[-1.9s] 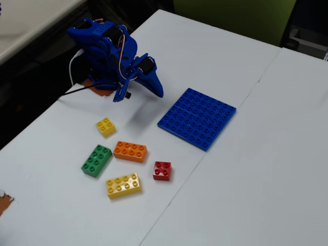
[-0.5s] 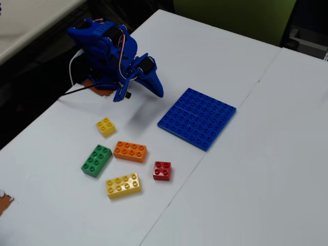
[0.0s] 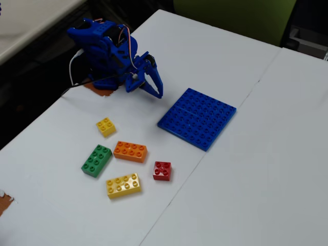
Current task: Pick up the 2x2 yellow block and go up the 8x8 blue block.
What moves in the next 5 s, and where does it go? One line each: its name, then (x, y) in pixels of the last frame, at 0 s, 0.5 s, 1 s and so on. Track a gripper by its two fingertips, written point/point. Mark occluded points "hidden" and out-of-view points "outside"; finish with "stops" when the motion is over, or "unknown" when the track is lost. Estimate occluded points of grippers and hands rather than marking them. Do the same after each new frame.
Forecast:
yellow 2x2 block: (106, 127) (106, 127) (106, 127) (106, 127) hidden (106, 127) (111, 111) (139, 67) (163, 15) (185, 67) (196, 88)
blue robot gripper: (160, 98)/(162, 96) (146, 93)/(148, 90) (128, 92)/(129, 90) (94, 116)/(116, 97) (94, 132)/(112, 113) (100, 133)/(113, 121) (104, 118)/(117, 107) (132, 74)/(147, 63) (157, 25)/(171, 9) (179, 75)/(191, 61) (190, 95)/(200, 82)

